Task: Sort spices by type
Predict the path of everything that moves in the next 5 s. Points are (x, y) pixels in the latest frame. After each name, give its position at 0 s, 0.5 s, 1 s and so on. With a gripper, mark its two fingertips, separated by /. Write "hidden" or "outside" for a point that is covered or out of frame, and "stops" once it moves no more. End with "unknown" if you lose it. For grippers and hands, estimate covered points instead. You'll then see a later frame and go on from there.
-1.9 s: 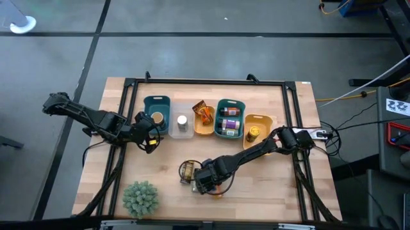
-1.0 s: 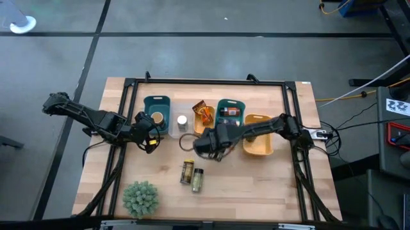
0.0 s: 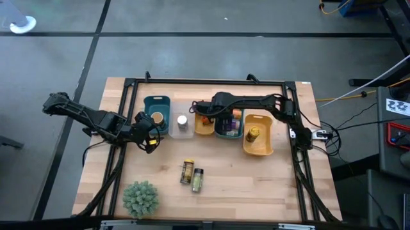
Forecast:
robot's right gripper: (228, 118)/(228, 109) (229, 120)/(229, 110) (228, 118)/(228, 108) (228, 119)/(231, 109) (208, 157)/(216, 149) (201, 172)/(212, 170) (195, 180)/(205, 178) (194, 179)/(204, 178) (196, 181)/(205, 180) (204, 180)/(209, 178) (212, 153)/(216, 149)

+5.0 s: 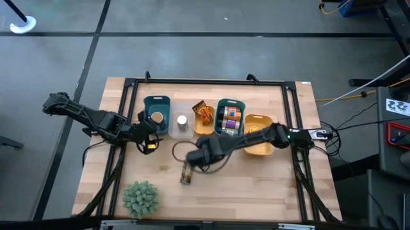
robot's left gripper: (161, 125)/(164, 139) (161, 125)/(164, 139) (161, 125)/(164, 138) (163, 126)/(167, 138) (163, 126)/(168, 139) (168, 131)/(172, 143) (173, 147)/(173, 161) (176, 165)/(173, 180) (180, 167)/(178, 182) (179, 164)/(184, 173) (180, 161)/(187, 168)
robot's right gripper: (212, 153)/(216, 149) (212, 132)/(214, 127) (227, 126)/(228, 121) (232, 127)/(233, 121) (229, 127)/(231, 118) (231, 128)/(233, 116) (217, 129)/(220, 116) (200, 151)/(202, 139) (198, 150)/(199, 145) (201, 150)/(202, 145) (204, 149)/(205, 144)

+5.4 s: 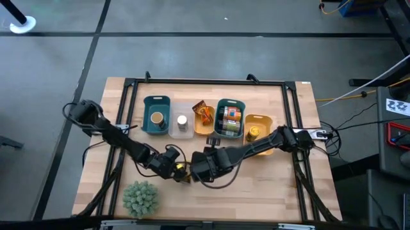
spice jar with yellow lid: (187, 172) (187, 172) (187, 172) (190, 172) (199, 167) (209, 163) (218, 156) (220, 153) (220, 153) (212, 136) (205, 119)
robot's left gripper: (180, 167)/(187, 174) (182, 169)/(189, 175) (184, 172)/(191, 178) (186, 173)/(189, 178) (194, 170)/(196, 175) (209, 163)/(209, 169) (217, 155)/(217, 162) (220, 153)/(220, 161) (220, 151)/(220, 159) (215, 135)/(215, 143) (206, 116)/(206, 126)
robot's right gripper: (204, 157)/(205, 153) (205, 159)/(205, 154) (204, 159)/(205, 155) (211, 157)/(212, 152) (221, 143)/(222, 138) (239, 139)/(242, 134) (237, 159)/(241, 155) (228, 158)/(231, 155) (224, 165)/(227, 163) (229, 156)/(231, 151) (231, 129)/(233, 124)

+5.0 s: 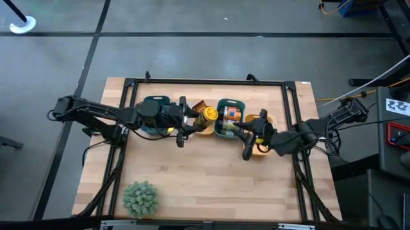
spice jar with yellow lid: (205, 119) (205, 120) (206, 120) (206, 121) (206, 124) (205, 126) (207, 125) (219, 117) (238, 111) (252, 115) (257, 120)
robot's left gripper: (206, 116)/(206, 126) (206, 117)/(206, 127) (206, 117)/(206, 127) (206, 119)/(205, 129) (206, 120)/(205, 130) (206, 122)/(205, 133) (205, 123)/(205, 135) (197, 121)/(196, 133) (171, 110)/(170, 122) (150, 103)/(152, 113) (156, 110)/(158, 119)
robot's right gripper: (231, 129)/(233, 124) (219, 126)/(221, 121) (212, 130)/(216, 120) (209, 131)/(212, 117) (202, 131)/(205, 117) (200, 129)/(202, 119) (201, 128)/(203, 118) (211, 117)/(215, 108) (233, 109)/(239, 102) (248, 111)/(255, 107) (256, 114)/(262, 111)

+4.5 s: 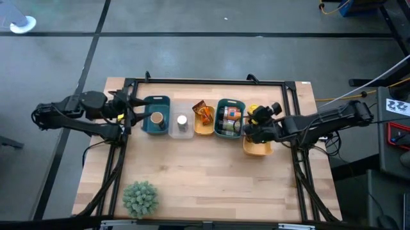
spice jar with yellow lid: (252, 115) (257, 120) (260, 122) (259, 123) (257, 124) (257, 124) (256, 126) (255, 128) (255, 129) stops
robot's left gripper: (150, 103)/(152, 113) (156, 110)/(158, 119) (157, 112)/(160, 121) (157, 112)/(160, 121) (157, 112)/(160, 121) (157, 112)/(160, 121) (157, 112)/(160, 121) (157, 112)/(160, 121) (157, 112)/(160, 120) (145, 109)/(147, 118) (158, 115)/(160, 124)
robot's right gripper: (248, 111)/(255, 107) (256, 114)/(262, 111) (260, 118)/(267, 114) (256, 121)/(262, 117) (255, 121)/(263, 117) (254, 121)/(263, 117) (252, 125)/(260, 120) (252, 126)/(260, 121) (252, 128)/(259, 123) (252, 131)/(259, 125) (252, 133)/(259, 127)

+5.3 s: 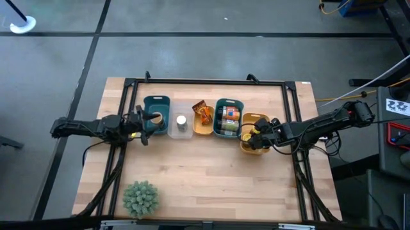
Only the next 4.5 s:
robot's right gripper: (252, 134)/(259, 128) (252, 134)/(259, 128) (251, 134)/(258, 128) (251, 134)/(258, 128) (251, 135)/(261, 126) (255, 137)/(265, 127) (257, 136)/(266, 126) (258, 133)/(263, 120) (254, 132)/(255, 116) (245, 133)/(248, 117)

